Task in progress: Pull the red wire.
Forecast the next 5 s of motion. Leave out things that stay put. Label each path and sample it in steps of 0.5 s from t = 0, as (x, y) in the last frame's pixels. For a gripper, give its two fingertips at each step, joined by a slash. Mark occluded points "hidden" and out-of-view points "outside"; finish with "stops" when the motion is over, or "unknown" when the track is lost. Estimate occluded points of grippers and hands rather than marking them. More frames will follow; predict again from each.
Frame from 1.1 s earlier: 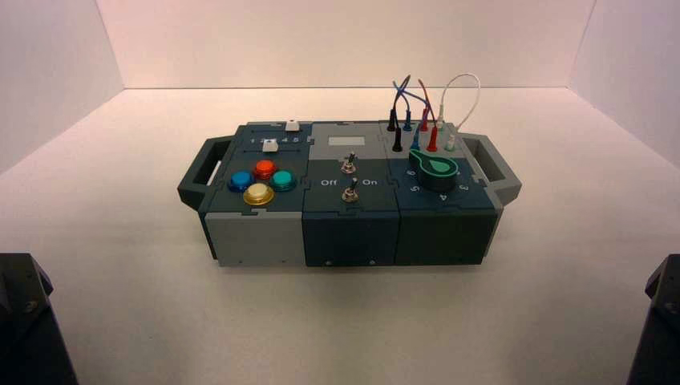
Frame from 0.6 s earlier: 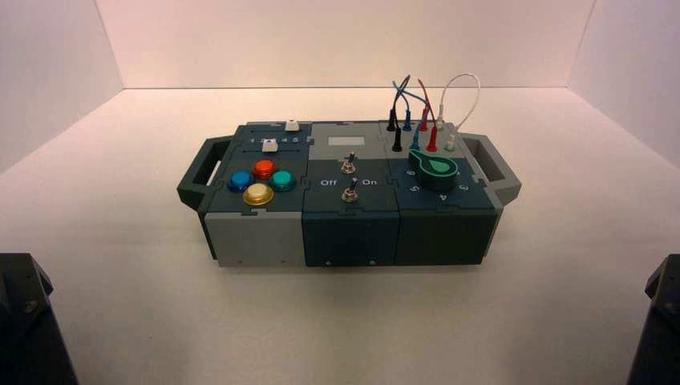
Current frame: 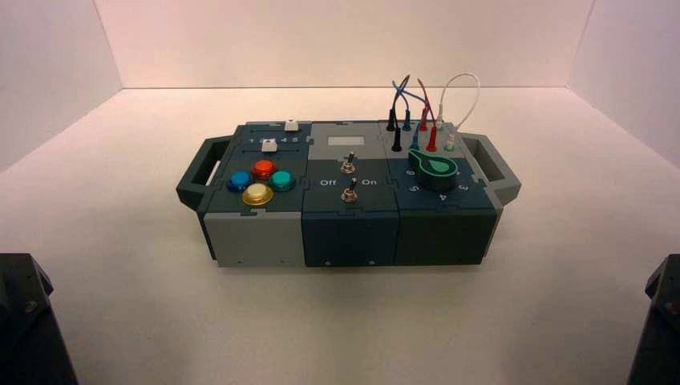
robot's right gripper: outside outside outside (505, 47)/(557, 56) (460, 92)/(514, 94) (436, 107)/(489, 107) (424, 122)/(475, 120) (419, 132)/(467, 128) (416, 136)/(461, 130) (434, 136)/(445, 134) (439, 124)/(449, 122)

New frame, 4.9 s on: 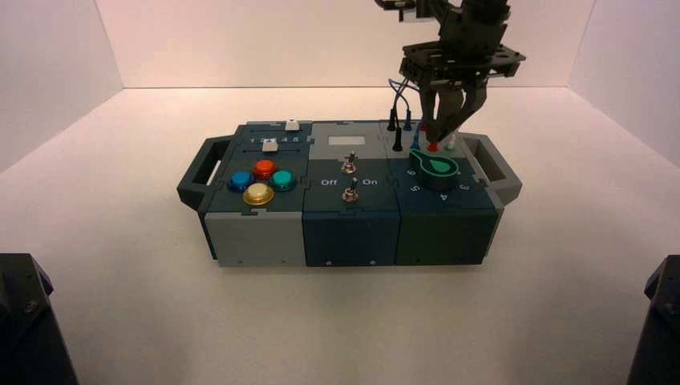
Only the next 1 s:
red wire: (429, 115) (432, 99) (437, 112)
robot's right gripper: (437, 132)/(447, 130) (448, 106)/(459, 104) (449, 120)/(487, 109)

